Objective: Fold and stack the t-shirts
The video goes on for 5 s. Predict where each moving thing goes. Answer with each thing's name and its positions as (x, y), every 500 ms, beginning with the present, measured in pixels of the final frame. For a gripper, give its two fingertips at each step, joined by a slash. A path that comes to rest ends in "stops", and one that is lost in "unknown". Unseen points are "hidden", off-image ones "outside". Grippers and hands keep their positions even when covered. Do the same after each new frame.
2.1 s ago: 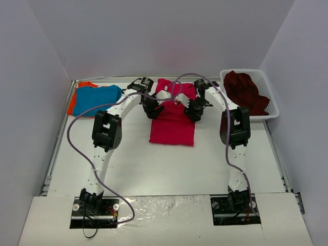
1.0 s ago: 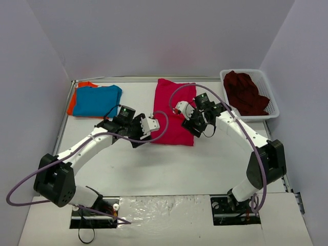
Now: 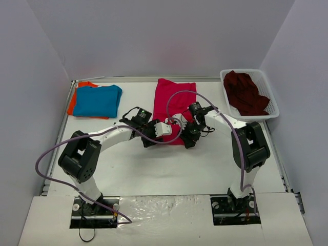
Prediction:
crimson t-shirt: (174, 113) (174, 113) (174, 113) (174, 114) (174, 116) (172, 122) (169, 132) (167, 135) (166, 133) (167, 132) (166, 130)
robot's left gripper: (153, 134)/(155, 144) (153, 140)/(153, 145) (153, 139)/(153, 145) (155, 144)/(155, 144) (151, 143)/(151, 143) (148, 146)/(148, 146) (144, 155)/(144, 156) (142, 151)/(142, 151) (142, 133)/(142, 133) (144, 126)/(144, 126) (143, 121)/(143, 122)
robot's right gripper: (186, 148)/(188, 143) (187, 150)/(189, 145) (187, 149)/(189, 145) (185, 146)/(185, 146) (186, 147)/(186, 147) (190, 149)/(190, 149) (192, 153)/(192, 153) (188, 141)/(188, 141) (188, 124)/(188, 124) (186, 120)/(186, 120) (182, 114)/(182, 113)

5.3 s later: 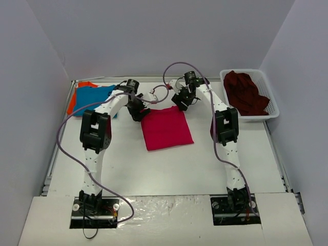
robot's left gripper: (137, 113)/(141, 121) (114, 85)/(128, 98) (102, 109)/(118, 117) (97, 118)/(113, 126) (97, 122)/(113, 128) (87, 124)/(103, 126) (85, 126)/(100, 125) (86, 126)/(101, 125) (87, 126)/(102, 125) (101, 134)/(113, 130) (119, 135)/(129, 128)
robot's right gripper: (180, 109)/(184, 103) (187, 80)/(201, 68) (187, 126)/(198, 112) (199, 127)/(211, 115) (197, 128)/(208, 117) (173, 140)/(180, 125) (157, 155)/(159, 139) (150, 155)/(151, 139) (150, 158)/(151, 146) (152, 151)/(152, 151) (149, 143)/(149, 143)

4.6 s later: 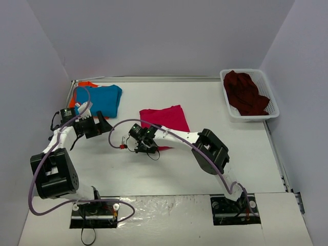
crimson t-shirt: (166, 129) (165, 127) (165, 127) (165, 127) (166, 126) (167, 126) (169, 125) (167, 123) (151, 116) (136, 109) (122, 103)
robot's left gripper: (102, 134)/(114, 129) (120, 135)/(129, 128) (138, 130)/(145, 121) (144, 130)/(152, 122) (144, 131)/(153, 123) (148, 130)/(155, 123) (154, 131)/(154, 130) (156, 127)/(156, 127) (145, 114)/(146, 114) (124, 100)/(124, 100) (112, 91)/(112, 91)
robot's right gripper: (151, 151)/(151, 151) (148, 142)/(148, 142) (149, 141)/(149, 141) (149, 140)/(149, 140) (150, 139)/(150, 139) (153, 138)/(153, 138) (155, 138)/(155, 138) (161, 153)/(162, 135) (198, 141)/(205, 126) (194, 151)/(200, 139) (193, 154)/(198, 142)

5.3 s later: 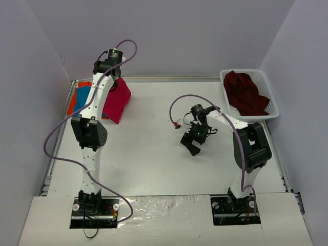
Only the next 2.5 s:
crimson t-shirt: (115, 100) (99, 96) (94, 99) (91, 101) stops
robot's left gripper: (103, 84)/(104, 85) (82, 82)/(83, 82) (77, 91)/(78, 91) (60, 82)/(77, 85) (63, 88)/(88, 92) (89, 122)/(107, 128)
robot's right gripper: (192, 155)/(197, 143) (193, 157)/(198, 145) (193, 157)/(198, 144) (193, 156)/(199, 144) (191, 140)/(199, 126) (200, 108)/(216, 97)

